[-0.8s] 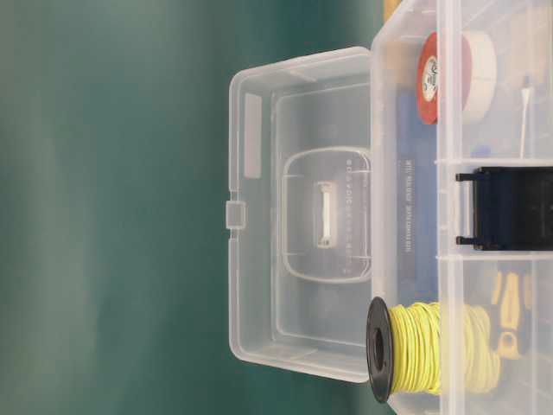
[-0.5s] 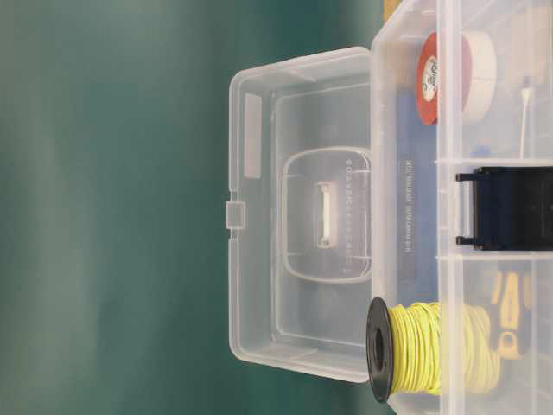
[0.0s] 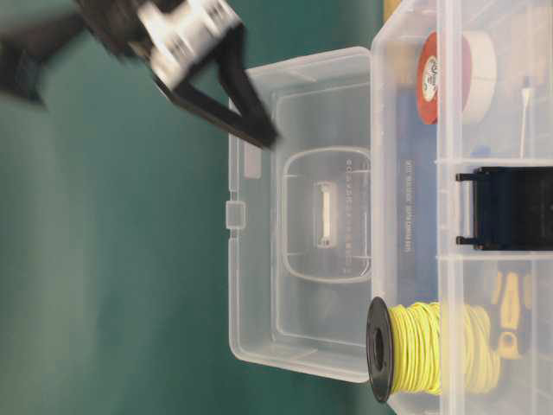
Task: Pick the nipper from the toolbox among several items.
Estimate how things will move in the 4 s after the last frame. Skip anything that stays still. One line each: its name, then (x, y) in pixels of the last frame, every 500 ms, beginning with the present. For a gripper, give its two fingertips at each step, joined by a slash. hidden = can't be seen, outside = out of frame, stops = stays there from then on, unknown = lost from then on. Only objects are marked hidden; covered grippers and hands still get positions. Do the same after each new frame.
blue-handled nipper: (485, 232) (485, 232) (484, 232) (434, 237) (274, 209) hidden hidden hidden hidden
black robot gripper: (276, 141)/(269, 147) (431, 193)/(422, 194) (485, 217)/(477, 215) (430, 211)/(425, 209) (270, 183)/(265, 180) outside outside outside (340, 67)/(314, 104)

